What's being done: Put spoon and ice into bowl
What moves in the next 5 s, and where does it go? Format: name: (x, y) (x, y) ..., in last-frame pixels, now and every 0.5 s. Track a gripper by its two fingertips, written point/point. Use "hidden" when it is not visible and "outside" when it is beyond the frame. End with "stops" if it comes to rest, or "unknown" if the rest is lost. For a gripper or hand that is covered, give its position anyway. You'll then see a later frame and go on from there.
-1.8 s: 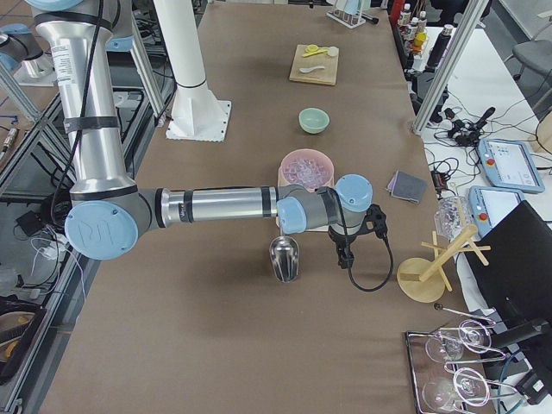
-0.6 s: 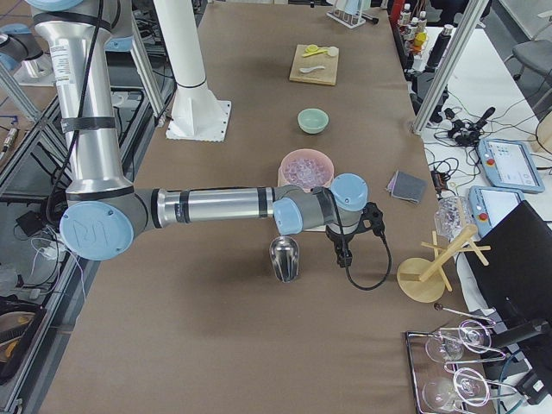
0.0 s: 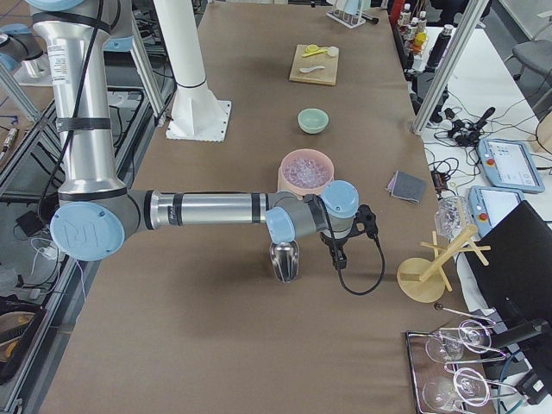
clear ice cube: (307, 175) (307, 175) (307, 175) (307, 175) (307, 175) (307, 175) (307, 175) (307, 175) (307, 175) (307, 175) (314, 152)
left gripper (near arm): (337, 269)/(343, 267) (336, 269)/(342, 267) (336, 267)/(342, 265) (336, 263)/(342, 261) (332, 232)/(337, 231) (326, 198)/(332, 198) (318, 180)/(323, 180) (310, 174)/(314, 174) (308, 174)/(312, 174) (305, 174)/(309, 174) (313, 152)/(317, 152)
right gripper (far arm): outside outside outside outside outside (326, 42)/(326, 40) (324, 49)/(324, 46) (323, 57)/(323, 54) (322, 57)/(322, 55) (322, 58)/(322, 55) (319, 61)/(319, 58)

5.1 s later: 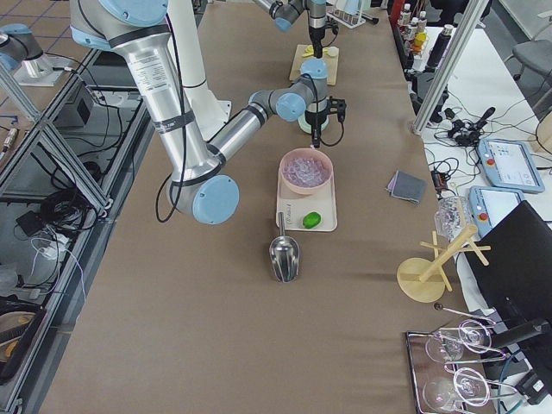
clear ice cube: (316, 148) (315, 128) (314, 116) (313, 120) (312, 124) (311, 126) hidden hidden hidden hidden (311, 126)
left gripper (near arm): (314, 148)/(318, 148) (313, 128)/(318, 128) (313, 115)/(317, 115) (311, 119)/(315, 119) (309, 122)/(313, 122) (311, 133)/(315, 133) (316, 152)/(321, 152) (326, 172)/(331, 172) (336, 193)/(341, 193) (345, 225)/(351, 224) (355, 259)/(361, 258)
right gripper (far arm): (318, 61)/(318, 59) (317, 66)/(317, 64) (316, 71)/(316, 68) (318, 74)/(318, 72) (321, 78)/(321, 75) (319, 88)/(319, 86) (315, 105)/(315, 102) (324, 89)/(324, 86) (333, 72)/(333, 70) (330, 49)/(330, 46) (324, 24)/(324, 22)

